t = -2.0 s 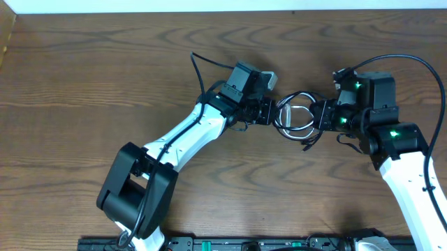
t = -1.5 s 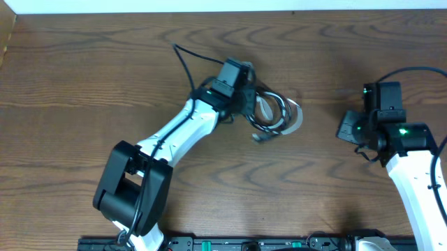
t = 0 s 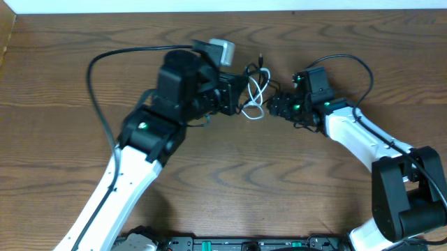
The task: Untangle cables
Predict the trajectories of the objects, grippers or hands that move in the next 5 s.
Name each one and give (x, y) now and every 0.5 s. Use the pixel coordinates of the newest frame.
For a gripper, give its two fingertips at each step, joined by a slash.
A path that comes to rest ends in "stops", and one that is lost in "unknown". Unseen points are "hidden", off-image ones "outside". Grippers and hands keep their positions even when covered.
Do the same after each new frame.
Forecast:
white cable: (257, 93) (248, 101) (239, 108) (239, 101) (256, 95) (263, 96) (268, 96) (274, 100) (276, 102) (275, 104) (273, 106)
black cable: (255, 84) (248, 94) (242, 104) (240, 97) (251, 86) (258, 85) (268, 92) (269, 93) (265, 95) (264, 98) (261, 99)
black cable: (256, 87) (249, 98) (241, 109) (240, 102) (266, 99) (281, 103) (283, 106) (284, 106) (283, 107) (281, 111) (279, 114)
robot's left gripper: (246, 78)/(247, 78) (239, 85)/(240, 85) (240, 83)/(241, 83) (242, 82)/(244, 82) (237, 77)/(238, 77) (202, 71)/(203, 71) (229, 89)/(238, 89) (271, 104)/(282, 102) (272, 120)/(282, 117) (267, 123)/(278, 126) (267, 123)/(277, 133)
robot's right gripper: (269, 105)/(288, 111) (276, 86)/(293, 88) (249, 93)/(259, 93) (239, 92)/(250, 94) (258, 100)/(271, 106) (296, 109)/(303, 113) (297, 104)/(307, 108) (335, 98)/(350, 108) (339, 101)/(353, 111) stops

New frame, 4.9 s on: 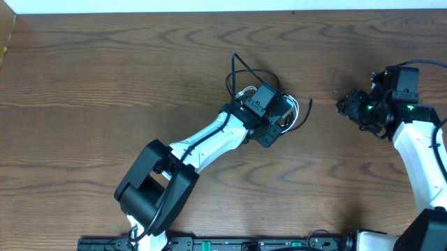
white cable: (272, 106) (274, 108) (274, 109) (269, 117) (262, 129) (253, 139) (237, 137) (248, 131) (267, 128) (278, 126) (279, 124)
black cable: (261, 99) (263, 100) (264, 99) (265, 98) (266, 97) (263, 96) (245, 94) (244, 94) (265, 92) (283, 91) (287, 91)
black cable: (279, 114) (279, 114) (277, 114) (274, 114) (270, 114) (264, 113) (248, 112) (257, 114) (279, 109) (294, 104) (295, 101)
robot's left gripper: (267, 125)/(277, 135) (256, 121)/(264, 123) (254, 125)/(262, 124) (260, 122)/(262, 121) (265, 107)/(266, 107) (263, 89)/(264, 89) (239, 87)/(240, 87) (239, 95)/(240, 95) (212, 98)/(215, 97) (253, 98)/(263, 99) (287, 95)/(294, 99)
robot's right gripper: (339, 103)/(354, 113) (338, 105)/(353, 114) (338, 106)/(353, 116) (325, 106)/(343, 115) (316, 101)/(333, 108) (285, 99)/(299, 100) (262, 113)/(270, 103) (254, 114)/(254, 114) (289, 107)/(289, 107) (290, 91)/(290, 91) (305, 86)/(305, 86)

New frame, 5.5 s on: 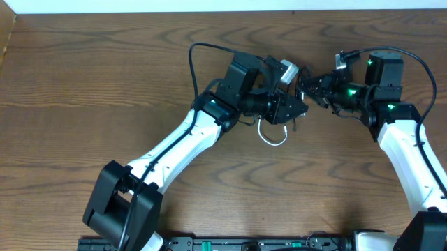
white cable: (279, 122) (281, 106) (287, 92) (288, 102) (290, 108) (285, 111) (262, 107) (239, 104) (248, 103) (251, 103) (259, 104)
black cable: (292, 92) (293, 83) (291, 81) (287, 90) (288, 93) (287, 96) (271, 93) (255, 91) (261, 91) (264, 92) (269, 98)
black cable: (297, 99) (294, 92) (289, 88) (284, 103) (285, 110) (284, 112) (272, 105) (260, 98) (266, 97) (269, 97) (278, 100)
robot's left gripper: (300, 103)/(307, 107) (290, 95)/(295, 97) (268, 82)/(276, 83) (259, 78)/(272, 79) (275, 90)/(289, 99) (282, 107)/(295, 116) (283, 114)/(284, 114) (256, 90)/(257, 91) (266, 89)/(266, 89) (269, 90)/(270, 91) (260, 74)/(261, 74)
robot's right gripper: (298, 85)/(298, 85) (296, 84)/(296, 84) (292, 86)/(292, 86) (290, 93)/(290, 93) (290, 94)/(290, 94) (290, 94)/(290, 94) (299, 102)/(299, 102) (371, 116)/(371, 116) (313, 88)/(322, 87) (266, 94)/(279, 95) (271, 97)/(285, 106)

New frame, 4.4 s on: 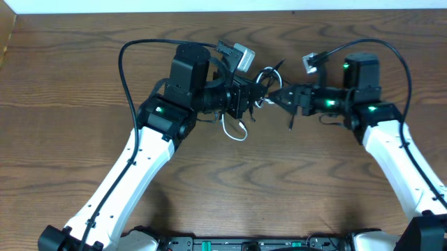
white cable: (250, 102) (257, 107) (266, 94) (215, 106) (225, 96) (224, 103) (238, 115) (253, 138) (256, 145) (257, 146) (261, 148)
black cable: (263, 91) (270, 100) (269, 92) (228, 102) (232, 95) (230, 98) (238, 109) (242, 118) (246, 119) (238, 105) (220, 84)
black cable: (267, 96) (277, 102) (279, 89) (221, 98) (226, 97) (230, 105) (237, 120) (259, 129) (261, 130) (259, 130) (270, 134)
robot's left gripper: (266, 88)/(267, 89) (268, 80)/(269, 80) (240, 80)/(241, 80) (206, 79)/(208, 79) (230, 49)/(231, 50) (230, 51)/(231, 52) (241, 77)/(244, 77) (236, 108)/(255, 116) (245, 114)/(258, 121) (246, 68)/(247, 68) (196, 6)/(198, 7)
robot's right gripper: (270, 95)/(282, 94) (265, 99)/(280, 106) (288, 103)/(297, 107) (332, 116)/(336, 119) (289, 94)/(299, 95) (263, 90)/(272, 86) (266, 87)/(272, 82) (298, 91)/(312, 96) (304, 94)/(320, 100) (299, 91)/(313, 94) (298, 75)/(312, 67)

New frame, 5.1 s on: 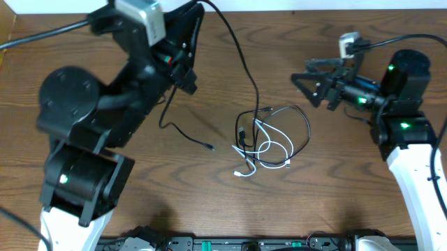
black cable: (217, 80) (230, 94) (236, 111) (242, 116) (277, 95) (328, 73) (380, 52) (418, 55) (427, 59) stops
robot's left gripper: (201, 6)/(203, 7) (227, 33)/(229, 34) (250, 59)/(251, 60) (261, 76)/(262, 77) (257, 72)/(270, 82) (237, 79)/(254, 83) (226, 79)/(244, 82) (228, 72)/(246, 75) (227, 72)/(247, 75) (235, 81)/(255, 85) (255, 115)/(275, 117)
robot's right gripper: (289, 78)/(302, 66) (266, 91)/(273, 61) (256, 91)/(260, 68) (252, 78)/(253, 73) outside outside outside outside outside (434, 22)/outside (381, 29)/(405, 52)

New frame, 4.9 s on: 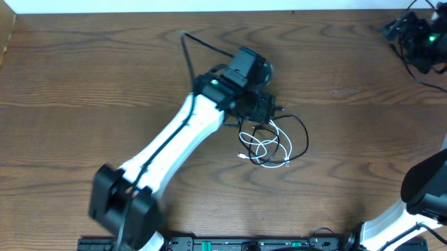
white cable: (265, 143) (265, 143) (265, 143) (264, 143) (251, 98) (227, 77) (221, 63) (217, 64) (256, 58) (295, 51) (326, 46)
robot's left gripper: (256, 110)/(274, 114) (264, 121)/(283, 118) (269, 119)/(280, 118) (271, 116)/(273, 116) (256, 72)/(257, 72) (229, 33)/(230, 33) (230, 18)/(231, 19) (230, 19)/(231, 20) (232, 22)/(232, 22) (230, 33)/(235, 34) (209, 56)/(228, 56)
robot's right gripper: (382, 29)/(405, 52) (380, 31)/(405, 54) (369, 36)/(393, 58) (364, 40)/(388, 63) (345, 31)/(363, 48) (318, 36)/(330, 42) (287, 51)/(296, 41) (247, 87)/(245, 60) (237, 89)/(233, 58) (246, 45)/(246, 45) (356, 52)/(356, 52)

